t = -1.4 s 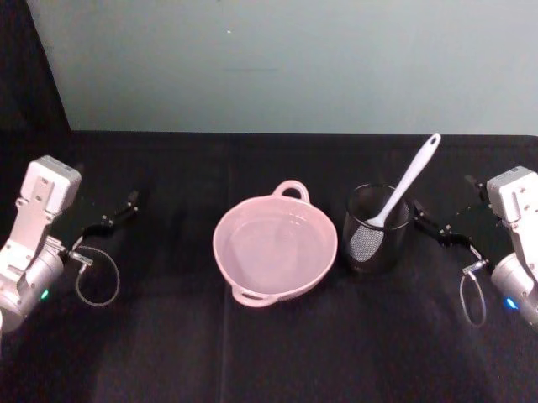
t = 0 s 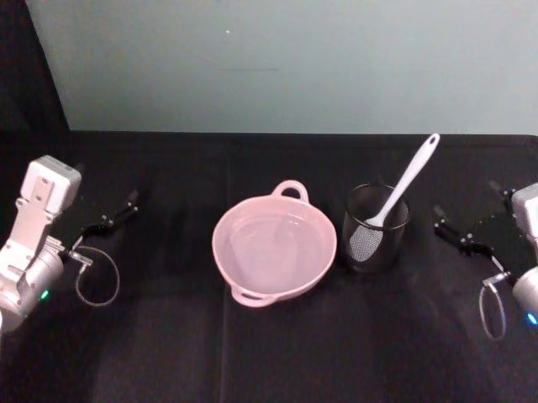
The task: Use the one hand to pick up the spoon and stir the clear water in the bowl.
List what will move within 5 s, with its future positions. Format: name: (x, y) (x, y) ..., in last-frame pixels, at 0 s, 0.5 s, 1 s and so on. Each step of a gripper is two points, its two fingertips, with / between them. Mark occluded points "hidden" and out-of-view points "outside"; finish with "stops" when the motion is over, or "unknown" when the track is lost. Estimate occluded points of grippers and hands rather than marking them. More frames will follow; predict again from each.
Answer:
white spatula-shaped spoon: (393, 199) (393, 199) (393, 199) (393, 199) (393, 199) (393, 199) (392, 198) (391, 185) (393, 151) (394, 136) (389, 131)
robot's right gripper: (438, 212)/(490, 187) (433, 188)/(486, 173) (419, 166)/(460, 167) (423, 156)/(445, 170) (415, 153)/(430, 166) (414, 152)/(421, 157) (422, 149)/(424, 151) (412, 140)/(416, 139) (407, 93)/(412, 90) (406, 84)/(411, 80) (405, 85)/(411, 81)

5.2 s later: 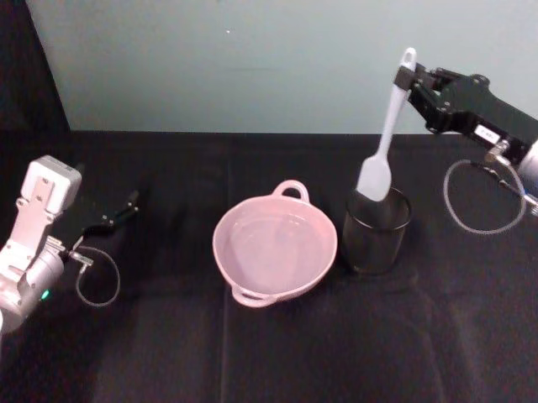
white spatula-shaped spoon: (387, 128) (329, 165) (271, 201) (273, 189) (276, 177) (293, 187) (270, 203) (252, 199) (274, 187) (288, 187) (272, 188)
robot's right gripper: (397, 76)/(403, 72) (301, 106)/(306, 101) (264, 162)/(269, 156) (247, 155)/(251, 150) (275, 136)/(280, 132) (297, 145)/(302, 141) (263, 171)/(267, 166) (235, 160)/(240, 155) (276, 143)/(281, 138) (290, 158)/(294, 153) (244, 172)/(248, 167)

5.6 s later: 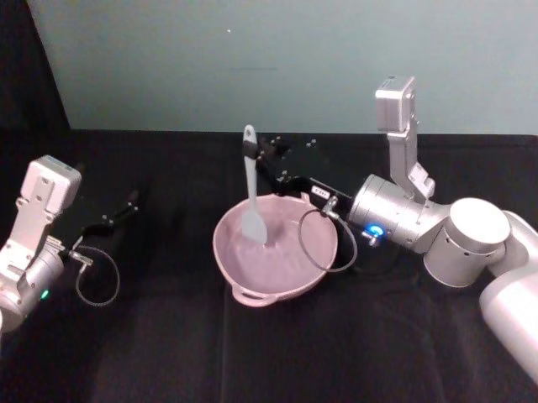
white spatula-shaped spoon: (252, 188) (277, 192) (288, 198) (259, 202) (266, 185) (297, 182) (275, 201) (249, 205) (278, 193) (289, 187) (273, 191)
robot's right gripper: (246, 148)/(250, 143) (298, 139)/(303, 135) (285, 161)/(289, 156) (238, 166)/(242, 160) (267, 141)/(272, 137) (298, 139)/(303, 135) (267, 165)/(272, 160) (233, 166)/(237, 160) (270, 145)/(275, 141) (297, 156)/(301, 151) (259, 180)/(264, 175)

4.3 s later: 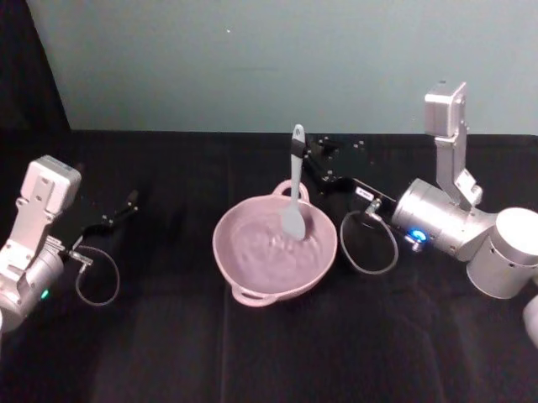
white spatula-shaped spoon: (295, 186) (279, 189) (264, 193) (257, 196) (285, 195) (271, 206) (260, 211) (270, 205) (281, 199) (265, 206) (261, 195)
robot's right gripper: (293, 147)/(298, 142) (281, 171)/(286, 166) (237, 177)/(241, 171) (252, 152)/(256, 147) (298, 152)/(303, 147) (273, 171)/(277, 166) (230, 173)/(235, 167) (256, 149)/(260, 145) (290, 155)/(295, 150) (263, 178)/(267, 172) (257, 167)/(262, 161)

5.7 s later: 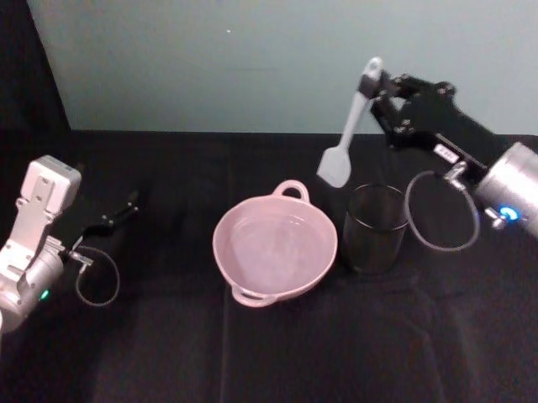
white spatula-shaped spoon: (350, 126) (365, 151) (380, 176) (391, 193) (396, 199) (400, 204) stops
robot's right gripper: (365, 83)/(372, 77) (411, 97)/(417, 94) (406, 139)/(412, 136) (417, 150)/(422, 149) (429, 158)/(434, 159) (438, 159)/(455, 162) (454, 184)/(483, 185) (443, 225)/(482, 215) (424, 198)/(467, 178) (426, 188)/(470, 167) (426, 188)/(470, 167)

